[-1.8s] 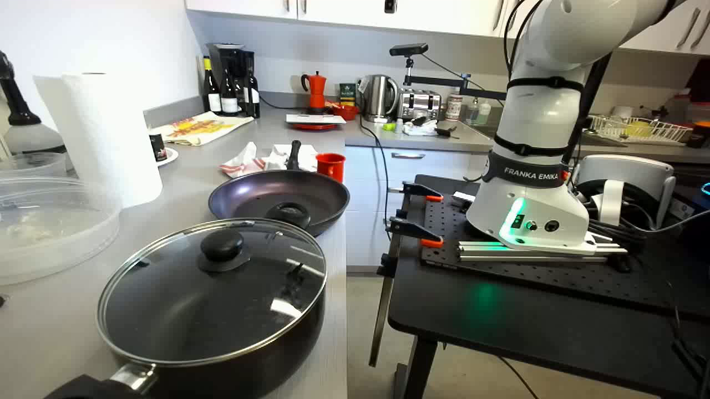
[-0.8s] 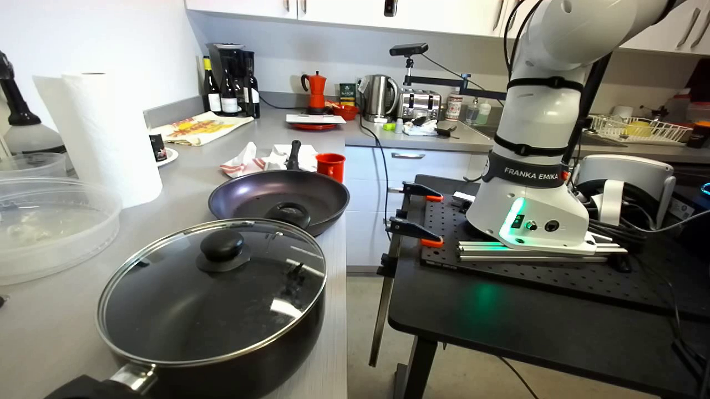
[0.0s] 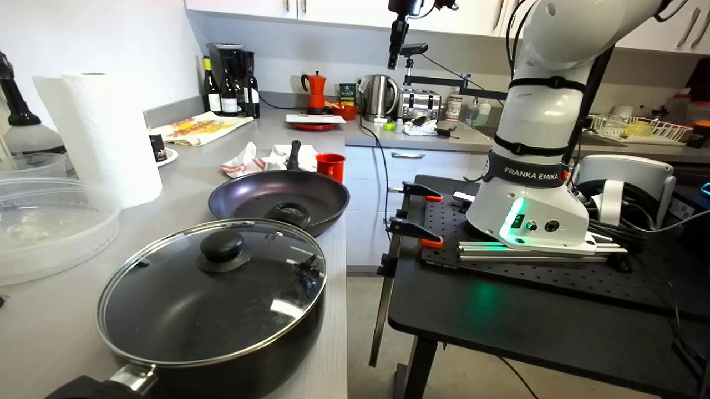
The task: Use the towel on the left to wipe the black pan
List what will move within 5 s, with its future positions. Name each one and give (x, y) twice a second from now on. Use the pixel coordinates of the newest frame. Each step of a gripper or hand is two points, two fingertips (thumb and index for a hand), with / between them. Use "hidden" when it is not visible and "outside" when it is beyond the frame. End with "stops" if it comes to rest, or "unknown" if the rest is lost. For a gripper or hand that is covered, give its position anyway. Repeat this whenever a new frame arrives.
white VR controller: hidden hidden hidden hidden hidden (680, 117) (661, 139) hidden hidden (670, 184) hidden
human hand: outside outside outside outside outside (680, 116)/(670, 126) (664, 137)/(658, 148) outside outside outside outside
gripper: (393, 60)/(391, 69) (399, 79)/(396, 90) (401, 86)/(399, 98) (401, 85)/(398, 97) (393, 86)/(391, 97) (358, 81)/(357, 93) (311, 85)/(305, 94) (276, 102)/(263, 108) (265, 124)/(245, 128) (262, 143)/(239, 147) (268, 153)/(244, 157)

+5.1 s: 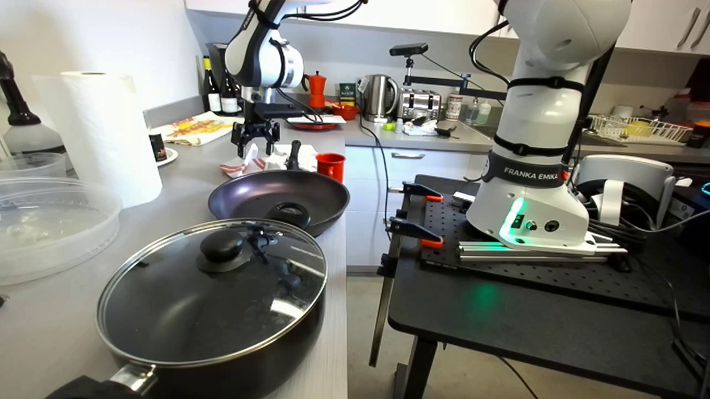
white towel with red stripes: (248, 162) (249, 162) (249, 163) (252, 164) (254, 158) (261, 140) (272, 123) (289, 145) (290, 163) (291, 175) (281, 189)
gripper: (268, 154)/(244, 158) (269, 161)/(245, 166) (266, 165)/(244, 169) (263, 169)/(255, 170) (261, 161)/(257, 161) (266, 126)/(263, 128) (275, 114)/(274, 116) (294, 140)/(295, 142) (293, 159)/(295, 161) (295, 165)/(297, 168) (290, 180)/(292, 183)

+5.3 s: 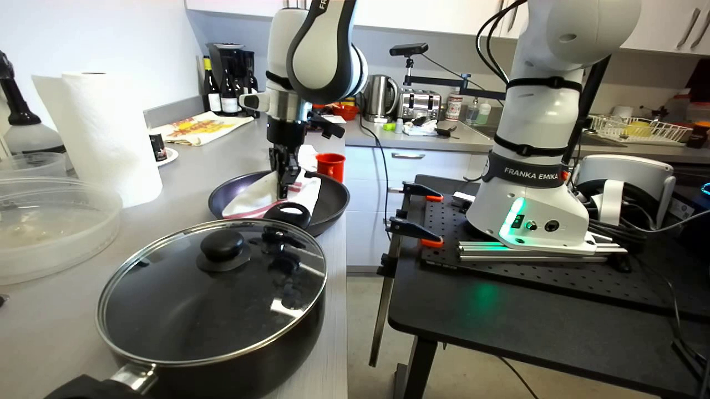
white towel with red stripes: (274, 198) (272, 208) (268, 209) (264, 202) (259, 196) (256, 202) (252, 207) (265, 212) (292, 215) (301, 214) (295, 219)
gripper: (279, 196)/(281, 199) (274, 218)/(277, 221) (270, 226)/(273, 228) (266, 219)/(269, 222) (265, 196)/(266, 199) (261, 199)/(262, 201) (249, 218)/(251, 222) (264, 230)/(267, 233) (294, 227)/(298, 230) (303, 229)/(307, 232) (295, 235)/(299, 237)

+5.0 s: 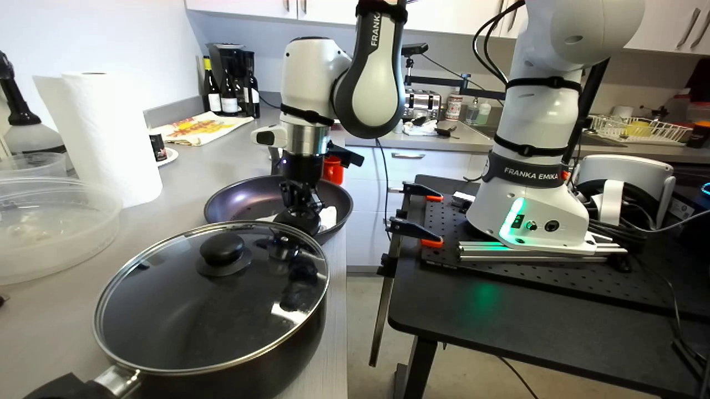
white towel with red stripes: (295, 219) (275, 220) (266, 221) (272, 221) (280, 214) (283, 212) (285, 216) (286, 220) (282, 218) (267, 207) (257, 191)
black pot with glass lid: (211, 311) (199, 316) stops
gripper: (295, 235)/(299, 237) (272, 233)/(275, 236) (264, 234)/(268, 238) (273, 237)/(276, 240) (283, 223)/(287, 226) (287, 218)/(290, 221) (290, 224)/(293, 227) (289, 234)/(293, 237) (285, 231)/(289, 234) (272, 210)/(275, 213) (263, 195)/(265, 198)

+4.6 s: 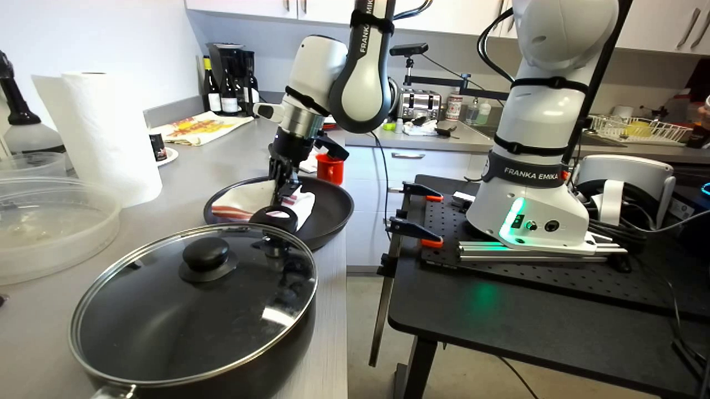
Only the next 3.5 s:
white towel with red stripes: (264, 204) (255, 187) (242, 158) (232, 146) (224, 146) (217, 155) (213, 173) (214, 174)
white VR controller: hidden (707, 75) (672, 81) (640, 103) (613, 136) (596, 157) (613, 145) (637, 127)
human hand: outside (706, 78)/(693, 81) (668, 81)/(653, 86) outside outside outside outside (640, 127)/(629, 137)
gripper: (270, 207)/(273, 210) (261, 190)/(262, 193) (247, 157)/(248, 160) (236, 131)/(235, 133) (227, 122)/(225, 123) (219, 152)/(217, 153) (218, 162)/(208, 165) (223, 157)/(207, 163)

